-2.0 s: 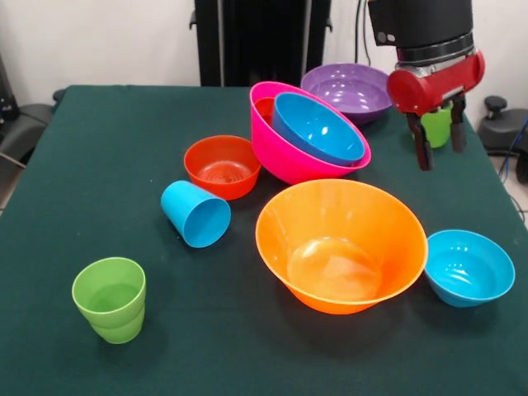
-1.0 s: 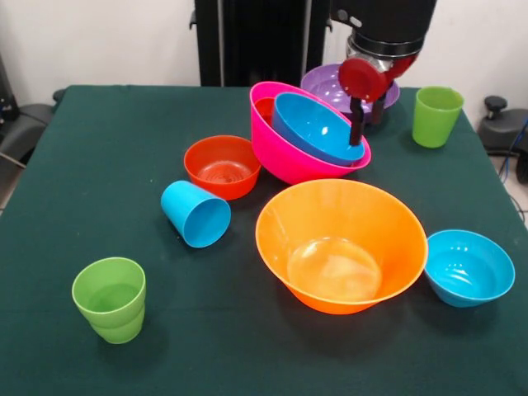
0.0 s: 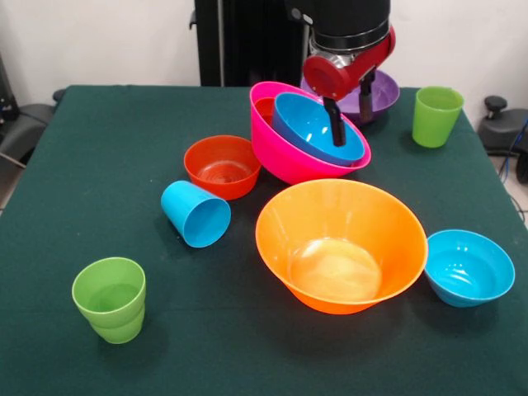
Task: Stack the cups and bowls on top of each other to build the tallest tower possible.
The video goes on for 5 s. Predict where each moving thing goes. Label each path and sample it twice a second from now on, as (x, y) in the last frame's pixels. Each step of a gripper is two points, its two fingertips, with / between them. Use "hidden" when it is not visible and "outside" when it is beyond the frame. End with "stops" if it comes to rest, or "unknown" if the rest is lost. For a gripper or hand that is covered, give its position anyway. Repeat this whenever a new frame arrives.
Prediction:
large orange bowl: (342, 245) (342, 245) (342, 245) (342, 245) (342, 245) (342, 245) (343, 243) (359, 226) (408, 206) (404, 223) (421, 235)
small light blue bowl: (469, 268) (469, 268) (469, 268) (469, 268) (469, 268) (469, 268) (469, 268) (472, 269) (493, 278) (495, 280) (521, 288)
gripper: (368, 120)/(349, 139) (392, 118)/(374, 138) (391, 126)/(376, 145) (392, 147)/(378, 166) (393, 161)/(381, 180) (392, 172)/(382, 190) (400, 187)/(393, 203) (409, 195)/(410, 208) (418, 193)/(423, 203) (409, 193)/(411, 203) (396, 198)/(396, 200)

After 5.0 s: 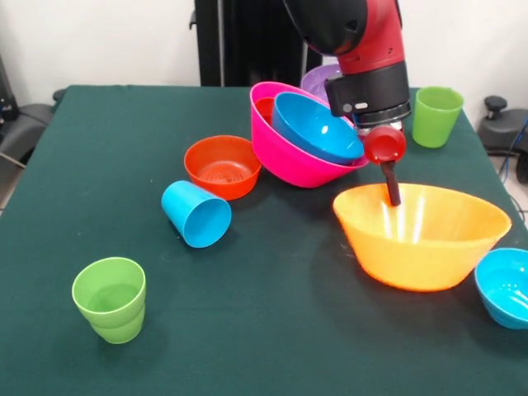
large orange bowl: (421, 235) (415, 246) (379, 243) (342, 208) (379, 167) (382, 150) (338, 152) (309, 164) (294, 182) (231, 171) (266, 159)
gripper: (396, 198)/(396, 200) (397, 200)/(397, 200) (387, 195)/(387, 195) (382, 156)/(382, 156) (429, 105)/(429, 105) (427, 98)/(427, 98) (382, 101)/(382, 101) (356, 115)/(356, 115) (338, 128)/(338, 128) (283, 110)/(283, 110) (307, 89)/(307, 89)

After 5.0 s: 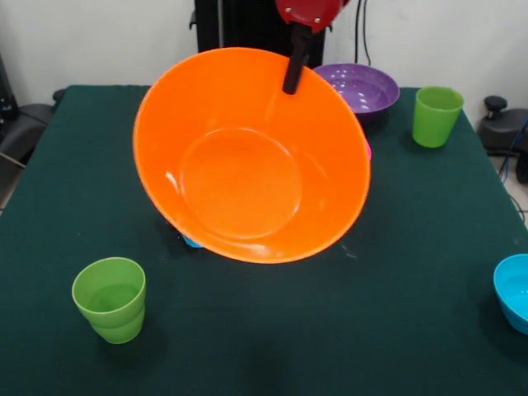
large orange bowl: (252, 156) (396, 191) (473, 257) (486, 284) (465, 295) (367, 278) (321, 264) (325, 263) (342, 262) (368, 262) (370, 262)
gripper: (286, 91)/(286, 91) (419, 117)/(419, 117) (504, 183)/(504, 183) (520, 222)/(520, 222) (467, 215)/(467, 215) (390, 203)/(390, 203) (359, 192)/(359, 192) (359, 190)/(359, 190) (382, 189)/(382, 189) (412, 188)/(412, 188) (407, 188)/(407, 188)

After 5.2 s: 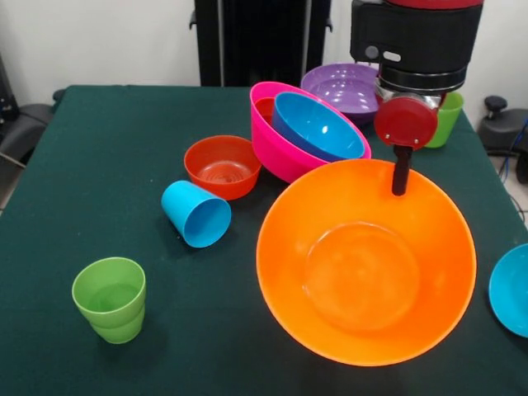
large orange bowl: (366, 262) (396, 265) (382, 191) (388, 141) (379, 136) (302, 118) (202, 88) (228, 68) (250, 40) (260, 45) (311, 69)
gripper: (402, 188)/(402, 188) (423, 187)/(423, 187) (414, 106)/(414, 106) (430, 54)/(430, 54) (434, 51)/(434, 51) (348, 30)/(348, 30) (255, 9)/(255, 9) outside outside outside outside

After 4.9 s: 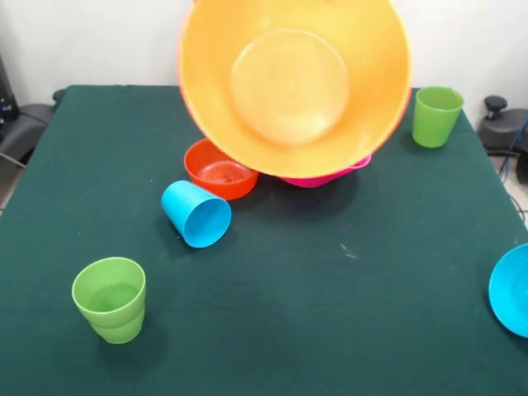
large orange bowl: (295, 64) (369, 85) (394, 94) (375, 107) (376, 146) (380, 134) (331, 79) (270, 63) (300, 77) (387, 66) (391, 51)
gripper: outside outside (413, 10)/(413, 10) (394, 28)/(394, 28) (400, 72)/(400, 72) (426, 59)/(426, 59) outside outside outside outside outside

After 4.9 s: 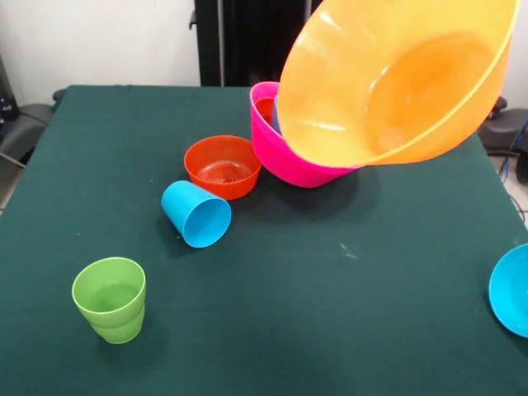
large orange bowl: (400, 54) (355, 35) (276, 25) (213, 9) (198, 0) (220, 0) (267, 0) (280, 0) (273, 17) (265, 35) (271, 38)

